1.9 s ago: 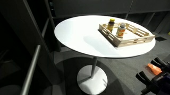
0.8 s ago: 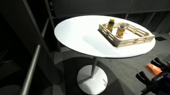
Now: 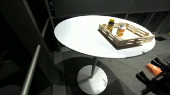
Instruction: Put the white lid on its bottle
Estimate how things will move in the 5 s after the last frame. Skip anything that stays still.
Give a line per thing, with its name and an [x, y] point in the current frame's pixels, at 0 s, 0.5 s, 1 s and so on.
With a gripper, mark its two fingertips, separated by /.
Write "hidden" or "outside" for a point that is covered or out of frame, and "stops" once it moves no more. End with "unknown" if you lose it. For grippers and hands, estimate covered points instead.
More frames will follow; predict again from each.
gripper: outside outside [152, 10]/[142, 10] [147, 14]/[138, 15] [145, 16]/[136, 17] [138, 22]/[129, 23] [132, 26]/[124, 27] [129, 28]/[121, 29] [129, 29]/[121, 30] [129, 30]/[121, 31] [128, 31]/[121, 32]

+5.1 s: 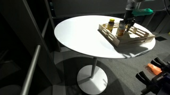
white bottle lid: [125, 32] [125, 31] [127, 25] [129, 20] [131, 19] [130, 20] [127, 20] [124, 21] [123, 22] [123, 23] [123, 23]
gripper: [127, 32]/[121, 32] [126, 31]/[122, 32] [128, 26]/[124, 26] [130, 20]/[126, 21] [131, 19]/[127, 20] [131, 19]/[126, 20] [127, 19]/[123, 20] [125, 20]/[121, 21] [124, 21]/[120, 22] [123, 22]/[119, 23] [123, 23]/[119, 24]

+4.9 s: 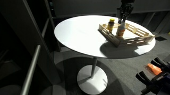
gripper: [123, 23]/[119, 24] [123, 23]/[119, 24] [123, 23]/[119, 24] [123, 22]/[119, 23] [124, 23]/[120, 24] [124, 23]/[120, 24] [124, 23]/[120, 24] [124, 23]/[120, 24] [125, 22]/[119, 24] [128, 18]/[120, 20] [138, 10]/[129, 11]

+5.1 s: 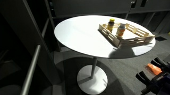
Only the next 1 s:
gripper: [142, 7]/[133, 8] outside outside

